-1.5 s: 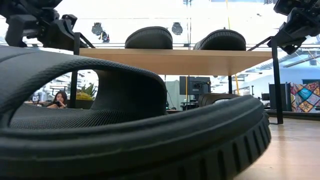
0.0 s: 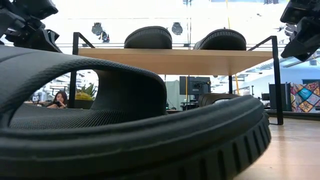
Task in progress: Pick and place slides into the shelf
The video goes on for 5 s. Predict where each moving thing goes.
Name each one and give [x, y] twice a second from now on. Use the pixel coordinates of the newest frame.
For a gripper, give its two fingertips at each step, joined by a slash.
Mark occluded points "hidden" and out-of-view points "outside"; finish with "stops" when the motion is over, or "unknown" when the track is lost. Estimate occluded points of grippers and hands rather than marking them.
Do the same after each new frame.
black slide sandal: [118, 123] [118, 123] [118, 123] [118, 123] [118, 123] [118, 123] [118, 123] [118, 123] [118, 123] [118, 123] [125, 116]
robot's left gripper: [68, 62]/[68, 62] [40, 59]/[40, 59] [19, 41]/[19, 41] [43, 2]/[43, 2] outside [60, 6]/[60, 6] [34, 18]/[34, 18] [12, 25]/[12, 25] [48, 30]/[34, 29] [89, 45]/[47, 62] [89, 33]/[34, 49]
robot's right gripper: [281, 55]/[281, 55] [294, 49]/[294, 49] outside outside outside outside outside outside outside outside outside

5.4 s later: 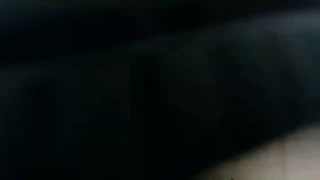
black slide sandal: [153, 87] [153, 98] [151, 107] [150, 88] [111, 64] [49, 0] [72, 0] [90, 1] [104, 4] [118, 8] [113, 10]
robot's left gripper: [88, 55]/[29, 94] [84, 29]/[25, 74] outside/[3, 47] [78, 43]/[13, 102] [88, 27]/[87, 28] outside outside outside outside outside outside

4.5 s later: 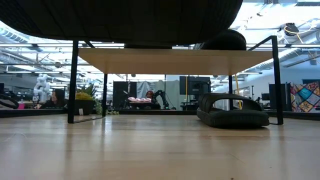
black slide sandal: [118, 8] [113, 10] [109, 12] [124, 20] [164, 37] [152, 42] [205, 58] [189, 83] [174, 99] [173, 102] [176, 106]
robot's right gripper: outside outside outside outside outside outside [188, 24]/[188, 24] [177, 50]/[177, 50] [157, 88]/[156, 88] [160, 91]/[160, 91] [165, 101]/[165, 101]

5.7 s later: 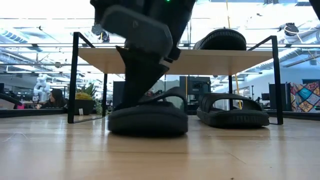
black slide sandal: [149, 114] [146, 113] [146, 112] [146, 112] [146, 112] [147, 112] [150, 111] [156, 111] stops
robot's left gripper: outside outside outside [14, 55]/outside [77, 66]/[76, 66] [113, 94]/[113, 94] [123, 96]/[123, 96] [143, 101]/[143, 101] [142, 109]/[142, 109] [132, 99]/[132, 99] outside
robot's right gripper: [131, 106]/[135, 103] [117, 98]/[124, 93] [118, 5]/[118, 7] outside outside outside outside outside outside outside outside

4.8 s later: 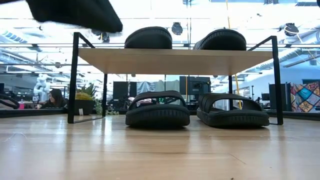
robot's left gripper: [110, 30]/[110, 30] outside outside outside outside outside [64, 5]/[64, 5] [70, 13]/[70, 13] [67, 8]/[67, 8] [74, 16]/[74, 16] [78, 34]/[78, 34]
robot's right gripper: outside outside outside outside outside outside [269, 4]/[269, 4] [264, 7]/[264, 7] [278, 0]/[278, 0] [278, 2]/[278, 2] [272, 6]/[272, 6]

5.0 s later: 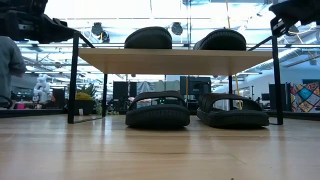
robot's left gripper: [78, 34]/[78, 34] [81, 43]/[81, 43] [81, 44]/[81, 44] [82, 54]/[82, 54] stops
robot's right gripper: [272, 6]/[272, 6] [265, 16]/[265, 16] [259, 28]/[259, 28] [253, 37]/[253, 37] [251, 42]/[251, 42] stops

